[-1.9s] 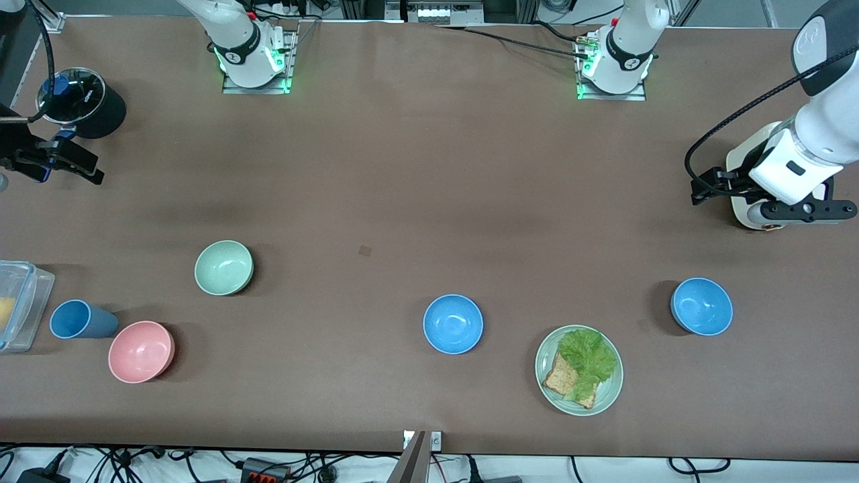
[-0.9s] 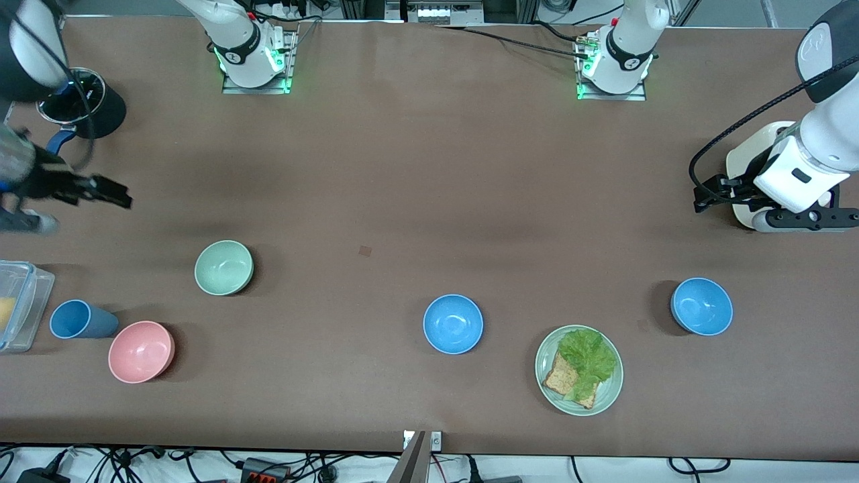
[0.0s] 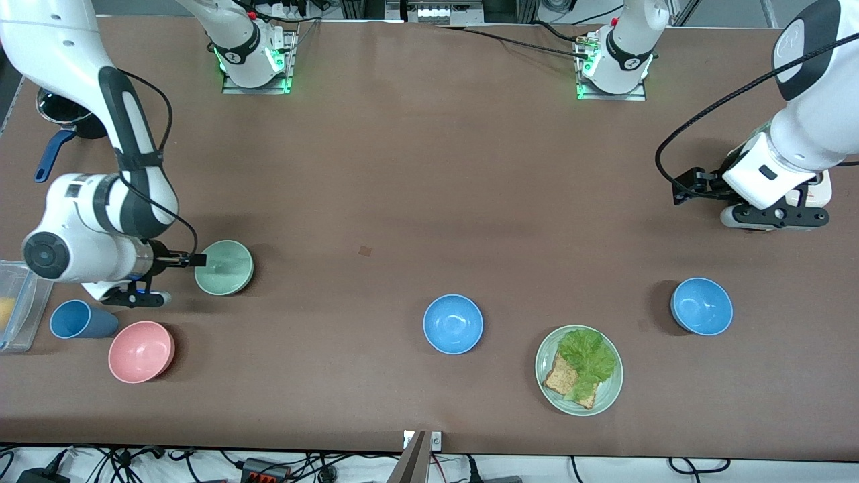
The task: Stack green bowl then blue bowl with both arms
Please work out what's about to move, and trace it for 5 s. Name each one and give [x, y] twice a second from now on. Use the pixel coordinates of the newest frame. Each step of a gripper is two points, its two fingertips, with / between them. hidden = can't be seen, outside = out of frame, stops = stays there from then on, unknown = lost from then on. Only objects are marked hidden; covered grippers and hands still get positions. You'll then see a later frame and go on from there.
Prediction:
green bowl: [224, 267] [224, 267] [227, 264] [302, 245] [378, 226] [438, 210] stops
robot's left gripper: [676, 200]/[727, 203] [676, 178]/[727, 181] [672, 176]/[721, 179] [667, 177]/[716, 181] [670, 179]/[720, 184] [671, 179]/[721, 184] [675, 181]/[726, 185] [672, 179]/[722, 183] [682, 181]/[730, 189] [706, 234]/[751, 239] [712, 274]/[750, 281]
robot's right gripper: [164, 257]/[201, 259] [185, 262]/[210, 263] [200, 263]/[202, 263] [283, 256]/[284, 256] [382, 220]/[384, 220] [409, 210]/[411, 210] [402, 211]/[425, 211] [286, 229]/[333, 236] [184, 255]/[232, 265] [103, 258]/[149, 267] [31, 236]/[84, 240]

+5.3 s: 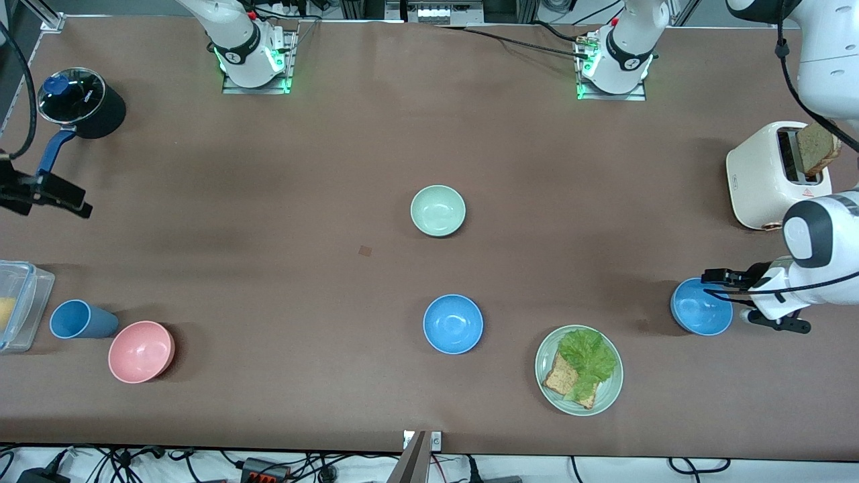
blue bowl: [702, 306] [702, 306] [693, 292] [677, 280] [601, 260] [514, 239] [450, 218] [439, 201] [437, 197] [438, 203] [438, 208]
robot's left gripper: [704, 280]/[739, 287] [696, 290]/[726, 298] [705, 294]/[715, 297] [696, 291]/[698, 292] [650, 262]/[652, 263] [525, 239]/[527, 239] [469, 211]/[471, 210] [460, 196]/[462, 196] [459, 195]/[461, 194] [455, 197]/[464, 195] [470, 212]/[492, 205]
robot's right gripper: [31, 210]/[87, 213] [44, 192]/[98, 194] [49, 185]/[102, 186] [50, 187]/[103, 188] stops

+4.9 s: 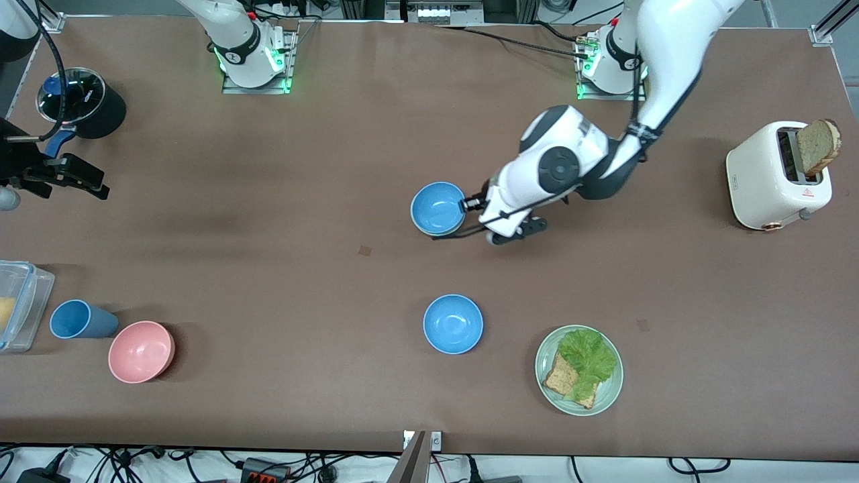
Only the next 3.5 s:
robot's left gripper: [464, 207]/[486, 200] [517, 232]/[548, 225] [597, 231]/[639, 234] [674, 206]/[720, 208] [690, 175]/[740, 174] [677, 167]/[727, 167] [672, 162]/[721, 162] [672, 160]/[720, 160]

